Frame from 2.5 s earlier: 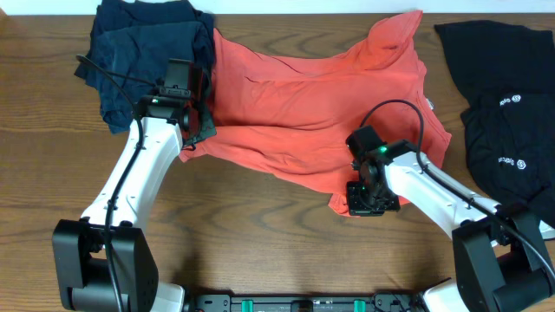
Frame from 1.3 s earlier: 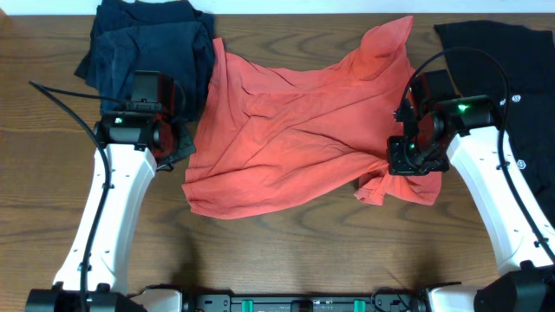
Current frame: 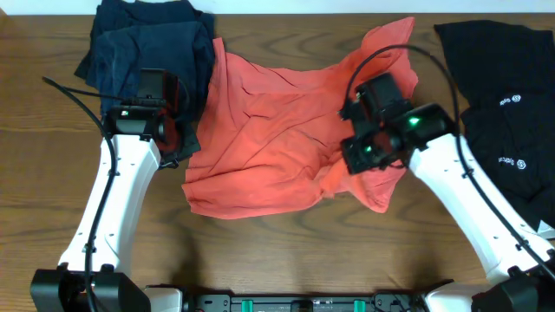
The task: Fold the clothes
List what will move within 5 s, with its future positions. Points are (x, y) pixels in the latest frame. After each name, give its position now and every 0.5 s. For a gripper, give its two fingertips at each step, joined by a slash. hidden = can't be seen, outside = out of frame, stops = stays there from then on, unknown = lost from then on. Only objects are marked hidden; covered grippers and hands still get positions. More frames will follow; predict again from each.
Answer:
coral red T-shirt: (299, 130) (301, 127) (302, 127) (302, 127) (302, 127) (302, 127) (301, 127) (301, 128) (305, 135) (312, 150) (312, 150)
robot's right gripper: (351, 154)/(351, 154) (334, 106)/(363, 99) (331, 151)/(355, 144) (310, 168)/(329, 159) (315, 171)/(328, 165) (324, 172)/(325, 172) (344, 164)/(344, 164) (373, 194)/(373, 194) (378, 217)/(378, 217) (377, 189)/(411, 186) (405, 99)/(432, 101)

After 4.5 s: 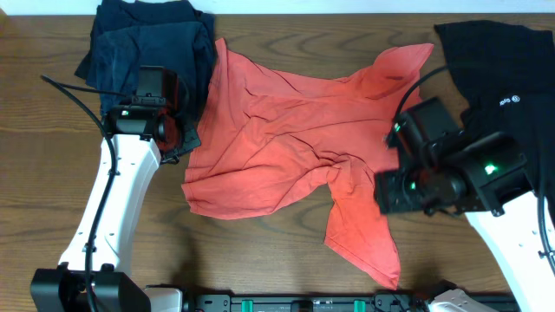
coral red T-shirt: (312, 150) (312, 150) (312, 150) (312, 150) (313, 148) (315, 143) (318, 139) stops
robot's left gripper: (177, 145)/(183, 143) (177, 143)/(183, 141) (177, 141)/(183, 139) (178, 140)/(184, 138) (179, 141)/(184, 139) (180, 141)/(185, 139) (180, 140)/(186, 138) (180, 139)/(186, 137) (179, 137)/(187, 134) (177, 135)/(190, 129) (176, 135)/(191, 129)
robot's right gripper: (377, 189)/(411, 186) (405, 99)/(432, 101) (414, 73)/(433, 76) (400, 56)/(414, 59) (401, 48)/(401, 48) outside outside (401, 18)/(436, 26) (412, 88)/(445, 97) (407, 125)/(424, 129) (408, 126)/(410, 126)

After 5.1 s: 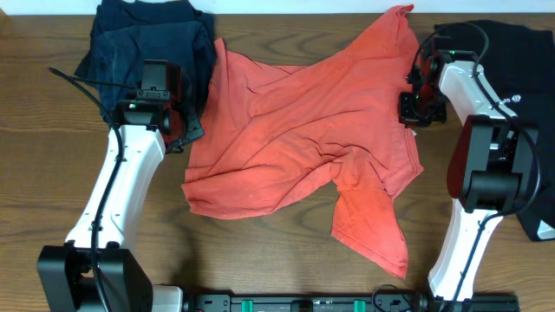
robot's left gripper: (176, 135)/(191, 129) (176, 135)/(191, 129) (176, 135)/(191, 129) (169, 126)/(186, 120) (173, 190)/(184, 183) (210, 224)/(221, 215) (201, 220)/(221, 207) (209, 205)/(210, 204) stops
robot's right gripper: (409, 126)/(409, 126) (437, 123)/(437, 123) (437, 122)/(460, 127) (445, 78)/(488, 89) (413, 118)/(457, 126) (382, 167)/(421, 175) (373, 186)/(411, 192) (376, 207)/(412, 214) (373, 252)/(405, 260) (373, 255)/(397, 263) (385, 259)/(385, 259)

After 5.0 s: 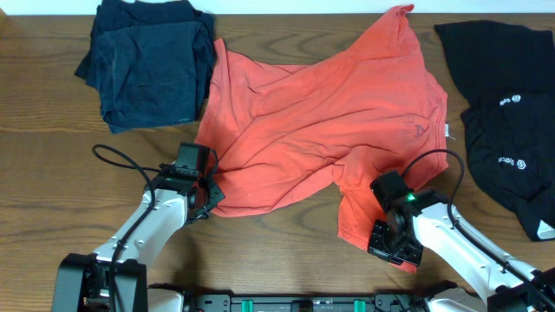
robot's left gripper: (207, 202)/(207, 201) (199, 198)/(199, 197) (194, 198)/(195, 197) (194, 197)/(195, 197) (193, 197)/(194, 196) (190, 207)/(191, 206) (180, 188)/(181, 188) (169, 189)/(170, 188) (164, 202)/(165, 201) (171, 187)/(172, 186) (189, 167)/(190, 166)
robot's right gripper: (385, 259)/(385, 259) (377, 254)/(385, 257) (382, 259)/(393, 264) (383, 248)/(404, 259) (379, 245)/(391, 252) (385, 224)/(385, 224) (414, 177)/(414, 177) (452, 176)/(452, 176) (467, 187)/(467, 187) (459, 165)/(459, 165) (430, 143)/(430, 143)

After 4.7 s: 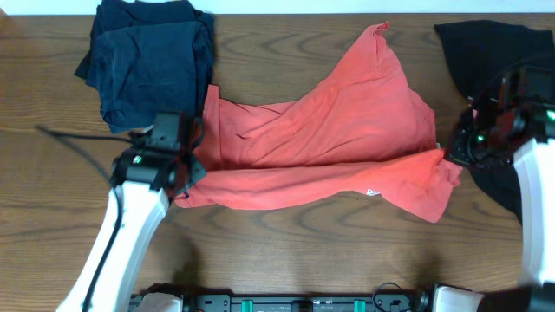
folded navy blue garment: (149, 63) (149, 63) (149, 63) (149, 63) (149, 63) (149, 63) (149, 63) (149, 63) (149, 63) (149, 63) (161, 71)
robot's left gripper: (180, 174)/(181, 174) (193, 169)/(194, 168) (192, 164)/(201, 159) (182, 147)/(210, 140) (200, 102)/(231, 101) (210, 88)/(238, 90) (202, 88)/(226, 90) (209, 89)/(217, 90) (203, 90)/(211, 90) (208, 97)/(209, 97) (201, 96)/(202, 96)
robot's right gripper: (448, 153)/(448, 153) (412, 143)/(412, 143) (401, 140)/(412, 142) (405, 100)/(424, 102) (408, 74)/(428, 74) (399, 74)/(420, 73) (400, 70)/(420, 70) (400, 69)/(420, 69) (400, 68)/(420, 68) (400, 68)/(419, 67) (397, 56)/(413, 55)

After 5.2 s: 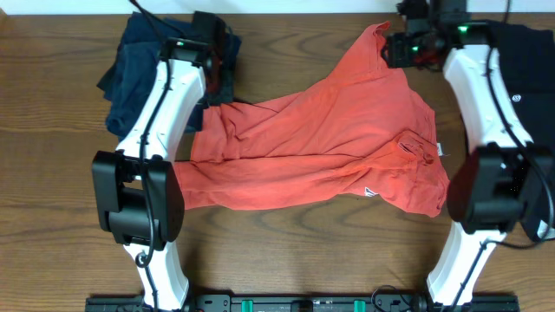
folded navy blue garment: (166, 75) (175, 80) (177, 85) (172, 82) (155, 75) (130, 69) (119, 66) stops
robot's left gripper: (212, 97)/(213, 97) (215, 99)/(223, 99) (219, 83)/(225, 83) (231, 101)/(232, 101) (207, 81)/(208, 81) (187, 80)/(187, 80) (177, 88)/(190, 93) (190, 94)/(216, 97) (210, 120)/(230, 120) (219, 126)/(221, 126) (209, 86)/(210, 86)
robot's right gripper: (382, 52)/(398, 51) (359, 60)/(378, 58) (359, 64)/(378, 61) (360, 67)/(378, 65) (359, 68)/(378, 66) (359, 68)/(378, 66) (359, 66)/(378, 64) (356, 70)/(377, 67) (354, 73)/(375, 70) (354, 72)/(374, 69) (363, 53)/(383, 50)

